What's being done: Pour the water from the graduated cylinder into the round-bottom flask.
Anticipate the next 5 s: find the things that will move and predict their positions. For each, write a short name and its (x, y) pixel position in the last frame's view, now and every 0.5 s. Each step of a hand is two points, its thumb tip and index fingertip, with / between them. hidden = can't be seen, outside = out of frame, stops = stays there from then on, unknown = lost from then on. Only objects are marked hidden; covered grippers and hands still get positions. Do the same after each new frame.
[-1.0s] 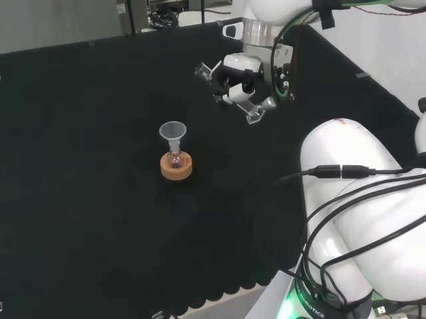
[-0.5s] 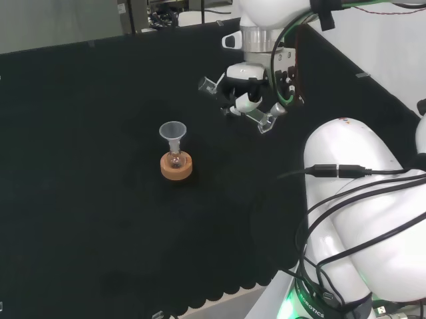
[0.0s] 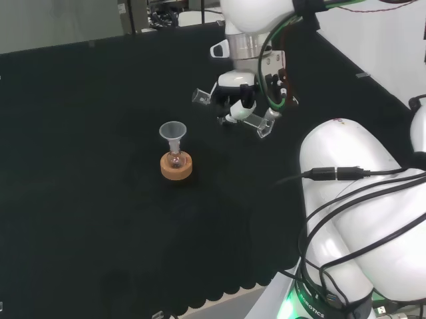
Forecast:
clear glass graduated cylinder: (232, 112) (225, 116) (225, 118) (222, 118) (221, 118) (220, 118) (221, 118) (221, 118) (221, 117) (219, 115) (217, 114)
white and black robot hand: (221, 120)/(218, 104) (215, 127)/(210, 110) (216, 130)/(210, 112) (214, 132)/(208, 114) (213, 132)/(206, 114) (212, 132)/(204, 114) (214, 132)/(205, 115) (215, 132)/(206, 115) (214, 131)/(205, 115) (213, 130)/(203, 114) (211, 129)/(201, 113)

